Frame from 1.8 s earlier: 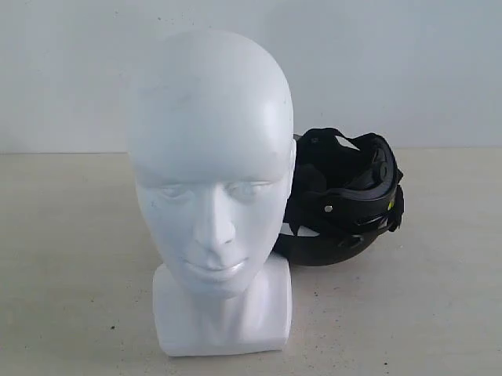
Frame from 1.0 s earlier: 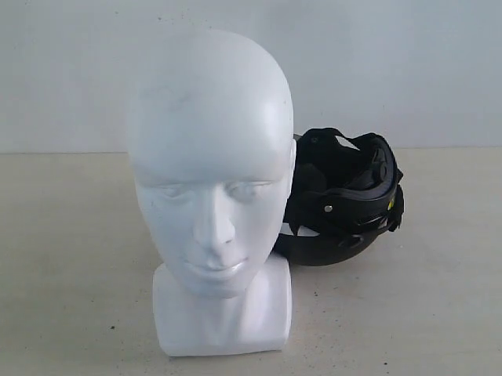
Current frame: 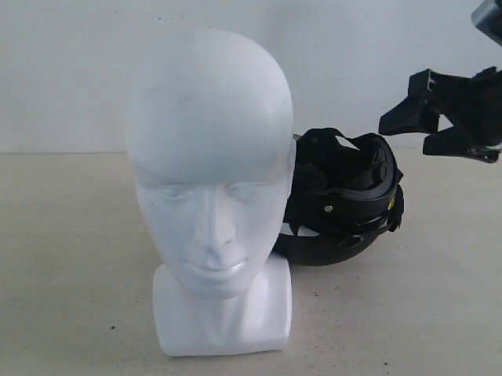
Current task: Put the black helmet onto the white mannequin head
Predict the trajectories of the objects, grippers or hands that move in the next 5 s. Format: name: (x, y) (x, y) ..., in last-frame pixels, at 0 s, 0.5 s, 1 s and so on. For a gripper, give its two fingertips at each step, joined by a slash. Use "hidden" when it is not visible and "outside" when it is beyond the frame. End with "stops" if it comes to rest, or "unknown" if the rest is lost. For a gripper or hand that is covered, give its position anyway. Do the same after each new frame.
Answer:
black helmet with tinted visor: (331, 197) (327, 193) (323, 188) (358, 188) (383, 194) (451, 262) (408, 267) (388, 249) (398, 257) (403, 261) (399, 259)
robot's right gripper: (385, 126)/(429, 146) (354, 169)/(398, 183) (374, 179)/(394, 185) (424, 162)/(442, 164) (466, 165)/(479, 158) (493, 179)/(500, 171) (456, 168)/(464, 159) (424, 166)/(455, 145) (352, 126)/(388, 121) (329, 218)/(375, 205) (344, 332)/(389, 310)

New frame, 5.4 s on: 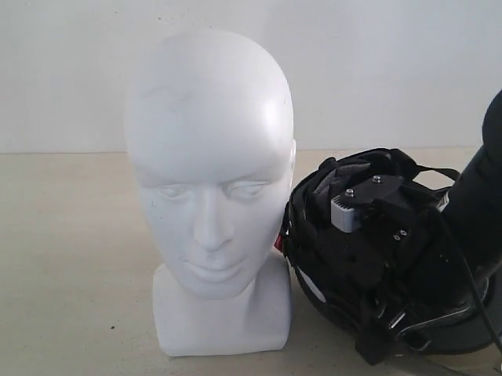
black helmet with tinted visor: (396, 257) (399, 256) (400, 256) (398, 257) (398, 257) (397, 255) (399, 256) (408, 264) (421, 276) (412, 212) (398, 129)
robot's right gripper: (361, 355)/(397, 320) (355, 325)/(389, 290) (348, 325)/(382, 291) (319, 313)/(360, 277) (293, 289)/(337, 253) (295, 315)/(337, 281) (303, 315)/(333, 290) (304, 289)/(329, 278) (328, 262)/(358, 255) (363, 135)/(395, 149) outside/(406, 10)

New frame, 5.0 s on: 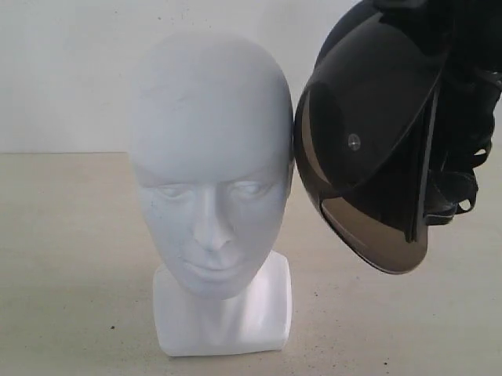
black helmet with tinted visor: (398, 129) (401, 68) (382, 29) (390, 4) hidden hidden (139, 0) (106, 0) stops
robot's right gripper: outside/(406, 10) outside outside outside outside outside outside outside outside outside outside

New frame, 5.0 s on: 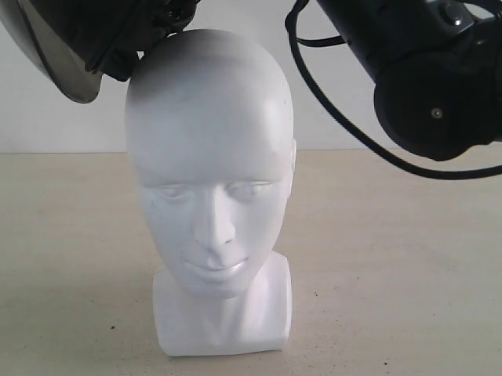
black helmet with tinted visor: (102, 0) (113, 5) (123, 10) (132, 16) (145, 23) (149, 29) (155, 34) (163, 39) (172, 44) (180, 48) (182, 46)

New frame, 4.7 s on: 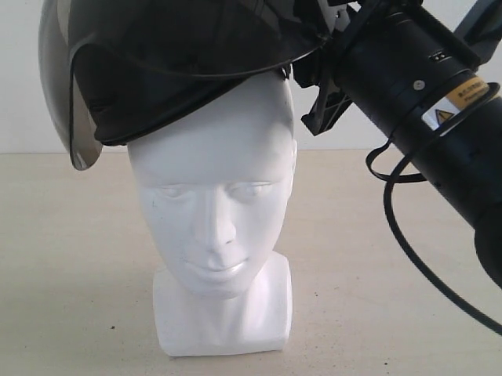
black helmet with tinted visor: (181, 46) (182, 45) (182, 45) (183, 43) (184, 42) (184, 41) (184, 41) (183, 41) (182, 42) (181, 44) (176, 59)
robot's right gripper: outside outside/(283, 2) outside/(279, 4) outside/(280, 8) outside/(280, 11) outside/(278, 15) outside/(274, 16) outside/(274, 16) outside/(274, 16) outside/(271, 15) outside/(261, 32)

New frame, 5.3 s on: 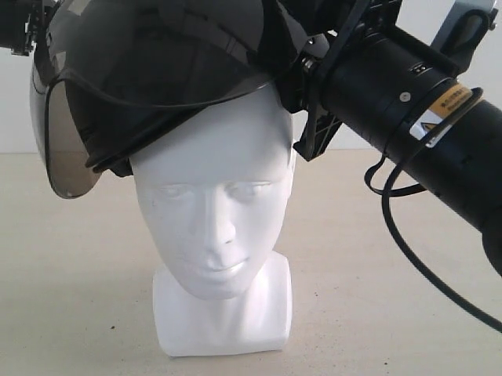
black helmet with tinted visor: (173, 70) (171, 74) (170, 79) (175, 84) (177, 94) stops
robot's left gripper: (112, 38)/(113, 37) (162, 54)/(163, 53) (160, 41)/(161, 40) (176, 32)/(178, 31) (190, 20)/(191, 19) outside outside (58, 63)/(60, 61) (92, 168)/(94, 166) (151, 188)/(153, 187) (161, 185)/(163, 184)
robot's right gripper: outside/(261, 31) outside/(261, 27) outside/(260, 25) outside/(321, 51) (355, 51)/(376, 90) (437, 52)/(468, 84) (471, 40)/outside (388, 24)/(432, 25) outside outside outside

